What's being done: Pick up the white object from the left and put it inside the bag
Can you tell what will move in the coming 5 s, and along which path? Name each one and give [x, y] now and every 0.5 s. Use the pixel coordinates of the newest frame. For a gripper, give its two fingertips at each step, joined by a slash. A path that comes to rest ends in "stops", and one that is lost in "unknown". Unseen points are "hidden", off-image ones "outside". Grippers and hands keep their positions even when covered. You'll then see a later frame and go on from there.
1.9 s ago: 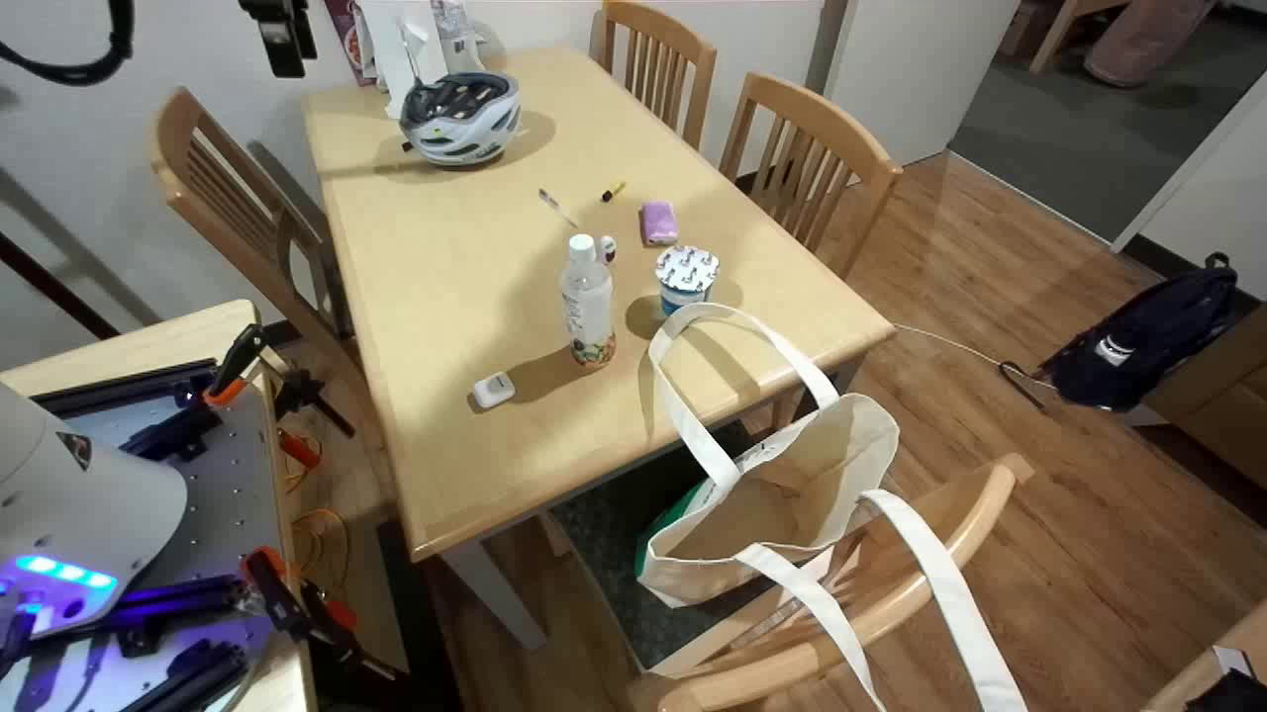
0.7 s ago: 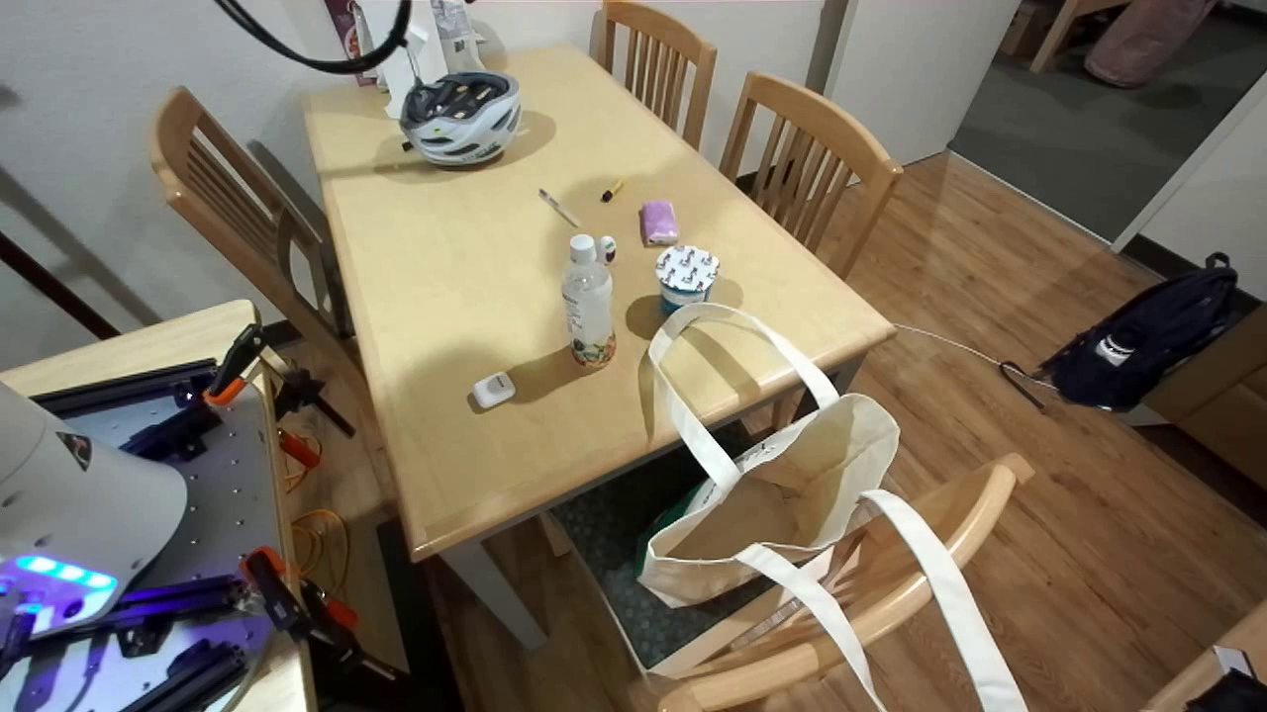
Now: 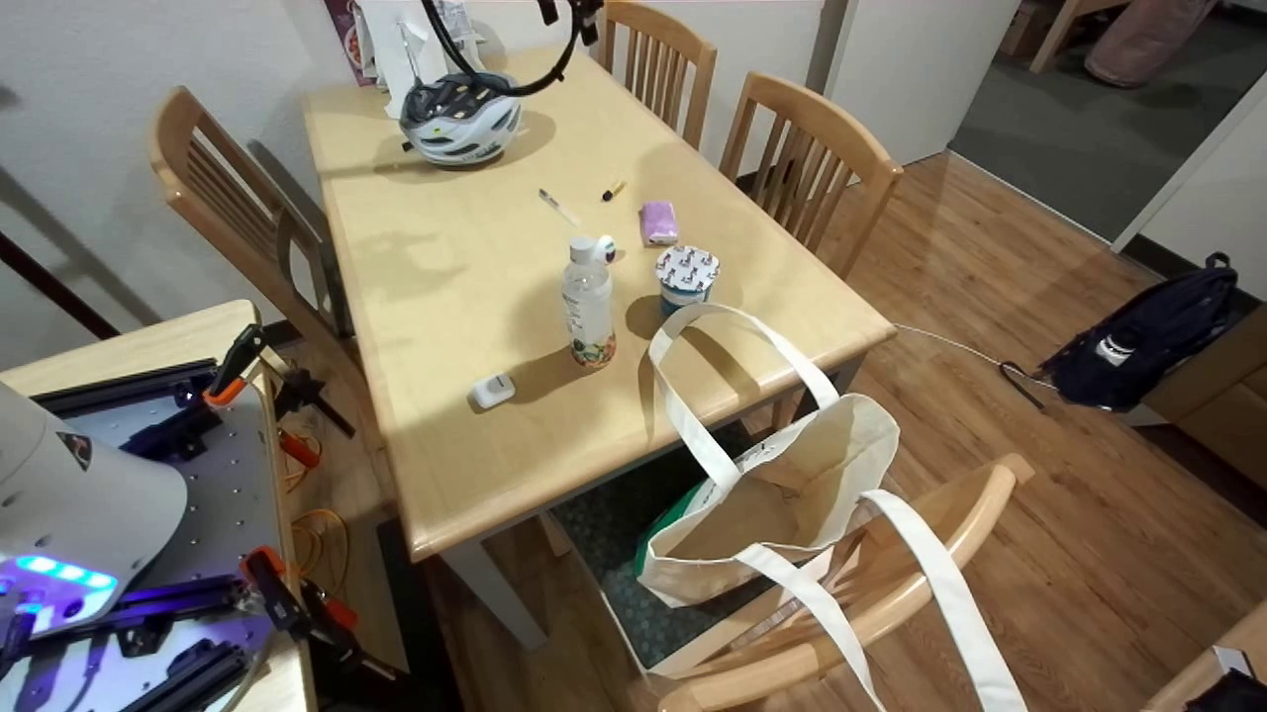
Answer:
small white round object: [606, 249] [606, 249] [606, 249] [606, 249] [606, 249] [606, 249] [606, 249] [606, 249] [606, 249] [611, 250] [630, 231]
gripper: [589, 40]/[553, 22] [621, 114]/[594, 90] [625, 121]/[599, 96] [620, 175]/[597, 152] [615, 225]/[597, 200] [610, 240]/[593, 213] [621, 247]/[602, 219] [629, 254]/[600, 229] [623, 271]/[601, 254] [619, 267]/[609, 259] [634, 246]/[625, 237]

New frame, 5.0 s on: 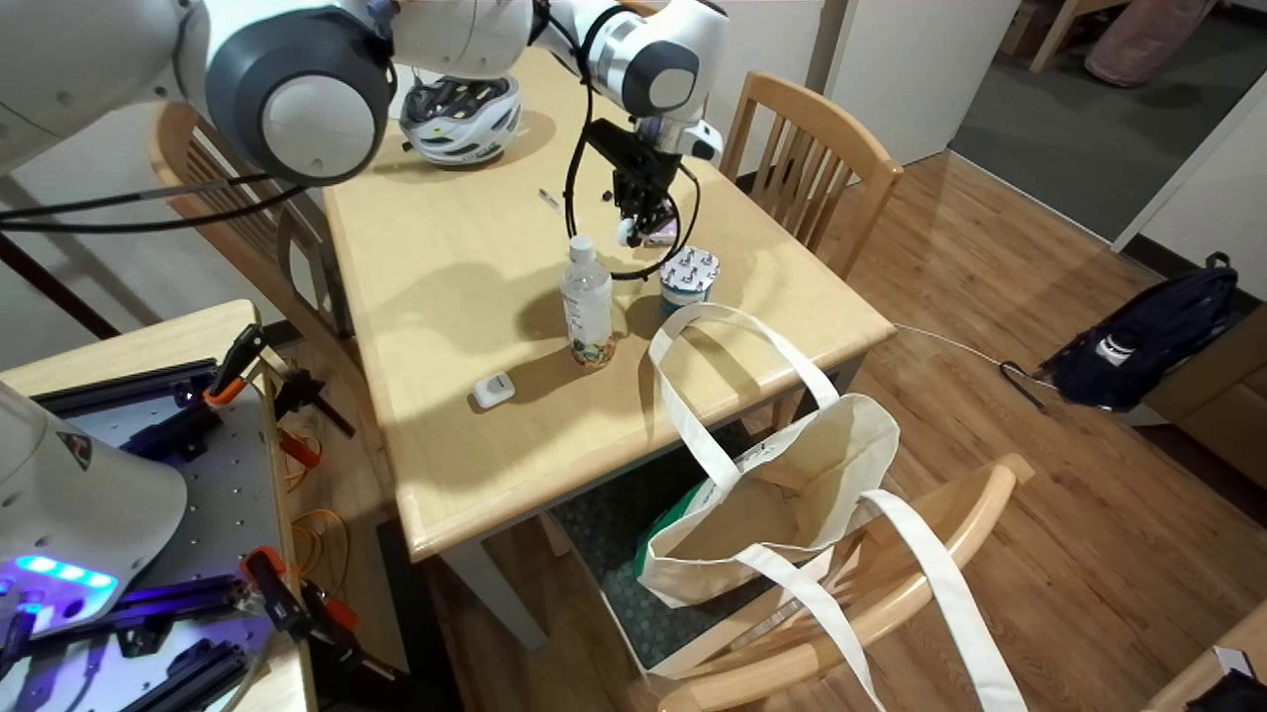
small white round object: [630, 231] [696, 194] [799, 190] [817, 214] [814, 274] [812, 331] [800, 378] hidden hidden hidden hidden
gripper: [634, 246]/[625, 237] [696, 211]/[689, 199] [816, 194]/[809, 178] [817, 234]/[811, 218] [823, 292]/[821, 278] [778, 366]/[781, 353] [795, 400]/[801, 386] [793, 407]/[800, 393] [823, 411]/[831, 398] [919, 310]/[927, 293] [904, 343]/[915, 330]

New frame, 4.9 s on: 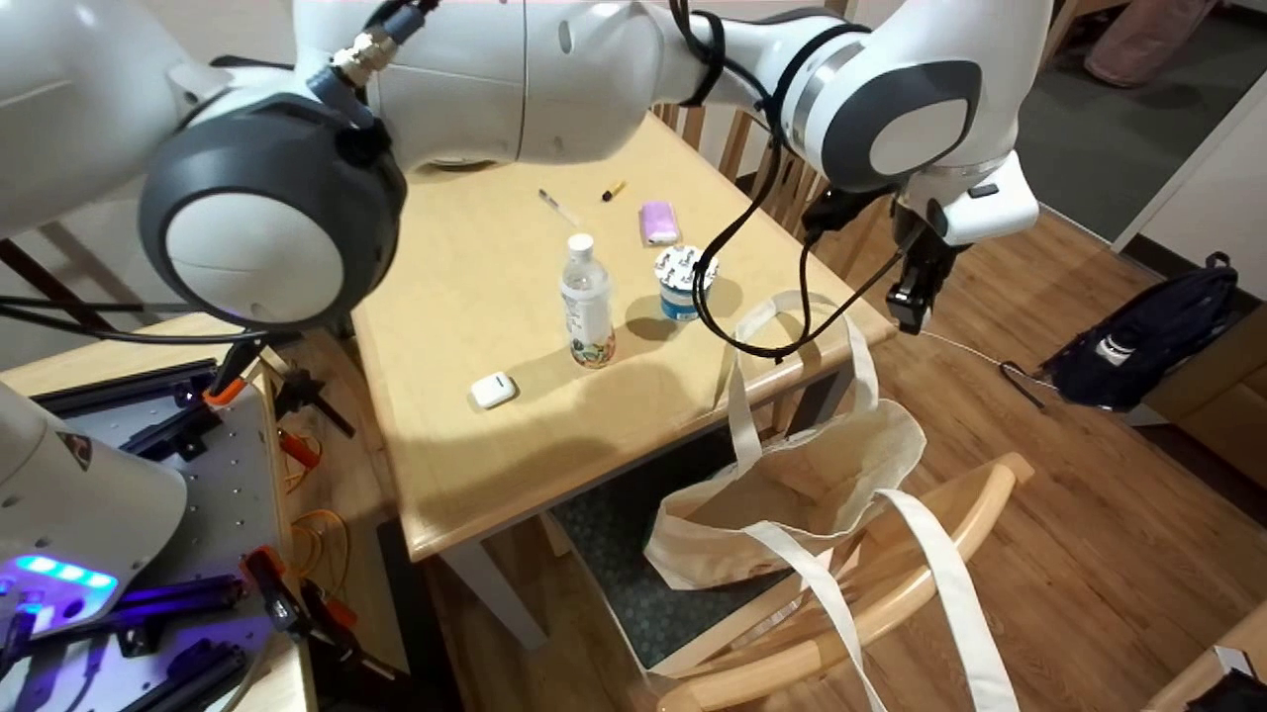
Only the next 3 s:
gripper: [909, 332]/[919, 318] [868, 393]/[882, 383] [825, 441]/[839, 435] [823, 465]/[838, 460] [787, 446]/[815, 430] [820, 434]/[852, 398] [877, 362]/[883, 312]

